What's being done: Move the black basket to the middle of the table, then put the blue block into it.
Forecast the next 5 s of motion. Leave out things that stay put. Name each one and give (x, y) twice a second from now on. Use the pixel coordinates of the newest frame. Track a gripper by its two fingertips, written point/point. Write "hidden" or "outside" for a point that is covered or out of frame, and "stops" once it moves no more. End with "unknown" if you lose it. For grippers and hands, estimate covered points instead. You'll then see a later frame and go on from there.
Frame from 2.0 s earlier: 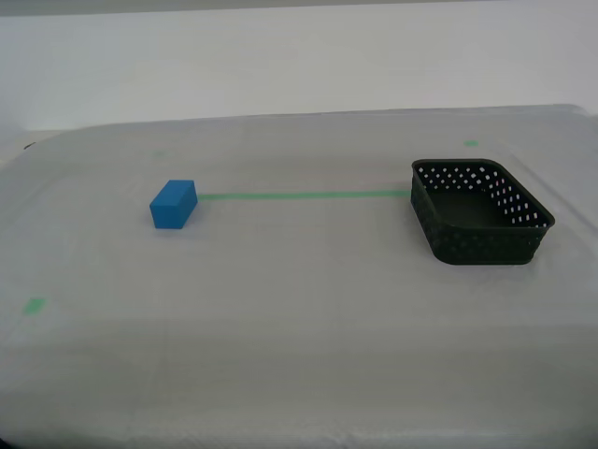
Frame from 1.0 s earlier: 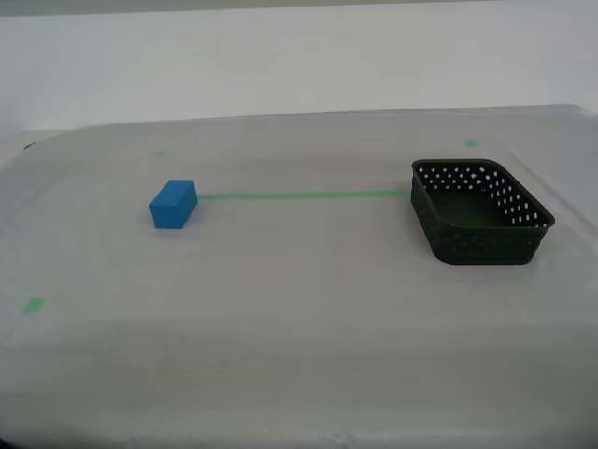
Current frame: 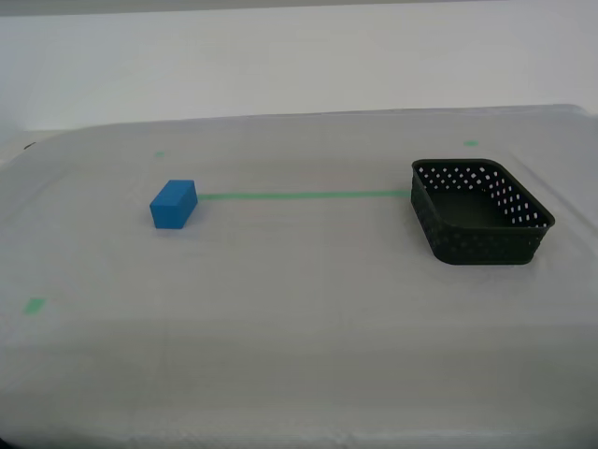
right gripper: outside outside outside (594, 46)/(596, 49) outside outside outside outside outside outside (529, 72)/(590, 73)

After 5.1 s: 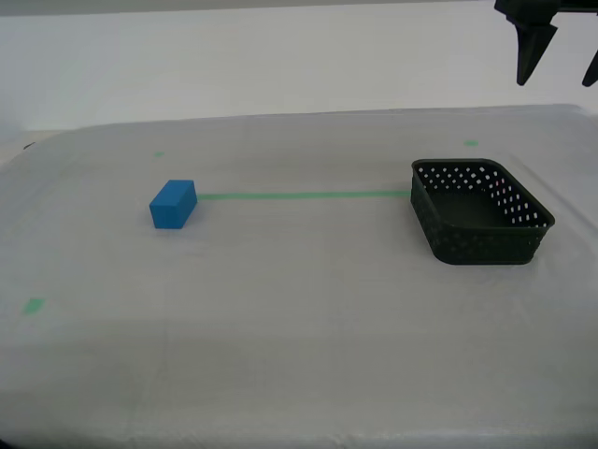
right gripper: (520, 84)/(585, 85) (508, 117)/(570, 117) (501, 156)/(562, 158) (492, 168)/(552, 168) (494, 177)/(552, 175) (491, 180)/(549, 177) (489, 185)/(546, 183) (486, 203)/(541, 201) (490, 210)/(535, 207) (498, 207)/(521, 206) (504, 200)/(509, 200)

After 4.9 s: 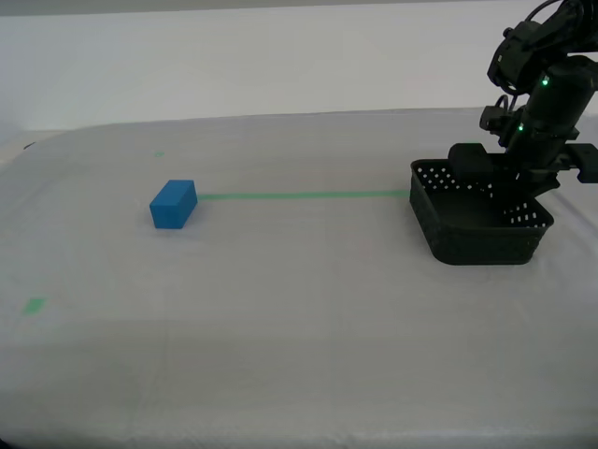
black perforated basket: (478, 212) (470, 183) (463, 155) (438, 121) (386, 105) (348, 112) (331, 115) (320, 123) (313, 156) (320, 167) (327, 179)
right gripper: (505, 205)/(510, 205) (498, 176)/(502, 176) (490, 146)/(494, 146) (466, 112)/(470, 112) (415, 100)/(420, 100) (380, 108)/(385, 108) (367, 112)/(371, 112) (360, 119)/(364, 120) (356, 146)/(360, 146) (359, 157)/(364, 157) (363, 169)/(367, 169)

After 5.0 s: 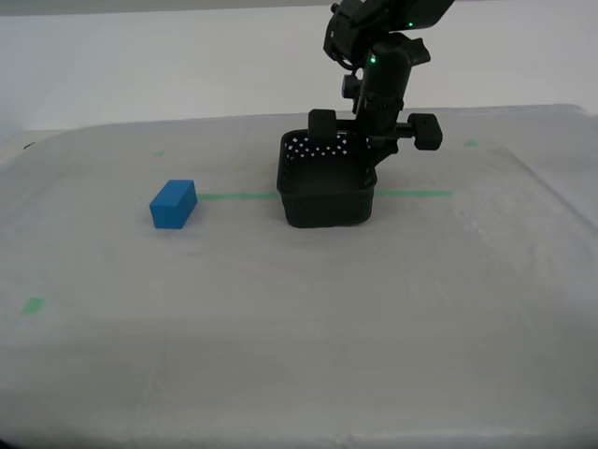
right gripper: (363, 169)/(367, 169) (363, 169)/(368, 169) (358, 173)/(375, 173) (341, 169)/(391, 168) (343, 157)/(395, 155) (354, 142)/(407, 139) (411, 119)/(468, 117) (487, 114)/(550, 113) (496, 111)/(560, 108) stops

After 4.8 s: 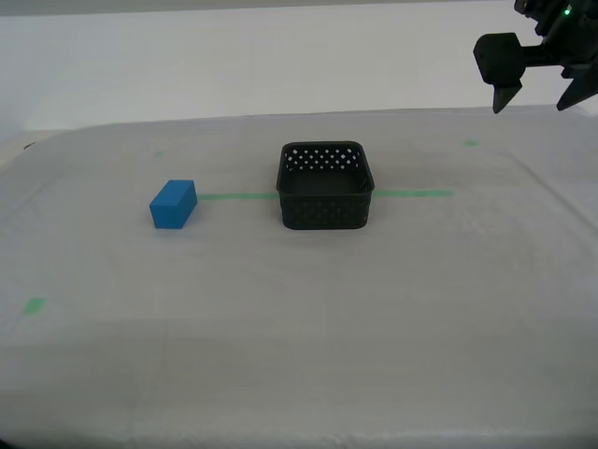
left gripper: outside outside outside outside (45, 4)/(79, 0) outside (10, 12)/(86, 5) (37, 33)/(109, 26) (79, 67)/(146, 59) (106, 105)/(169, 99) (127, 149)/(186, 145)

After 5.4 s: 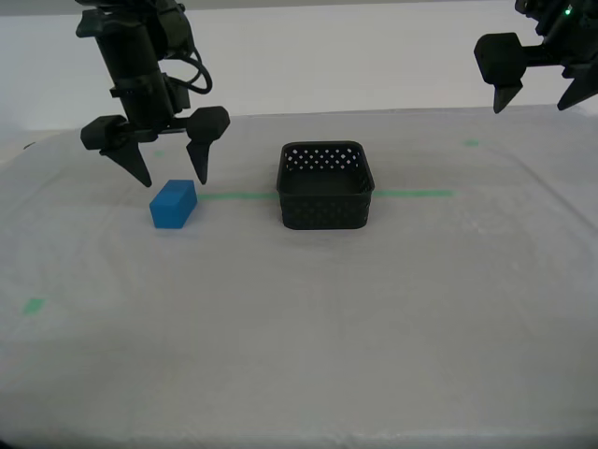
blue block: (174, 204) (174, 204) (174, 204) (174, 204) (174, 204) (176, 205) (177, 206) (172, 198) (183, 167) (205, 138) (224, 128)
left gripper: (149, 185)/(204, 183) (153, 194)/(206, 192) (156, 201)/(208, 200) (155, 204)/(208, 204) (156, 205)/(208, 205) (163, 205)/(198, 206) (166, 206)/(193, 207) (159, 197)/(188, 197) (168, 165)/(199, 167) (190, 137)/(222, 139) (209, 127)/(242, 129)

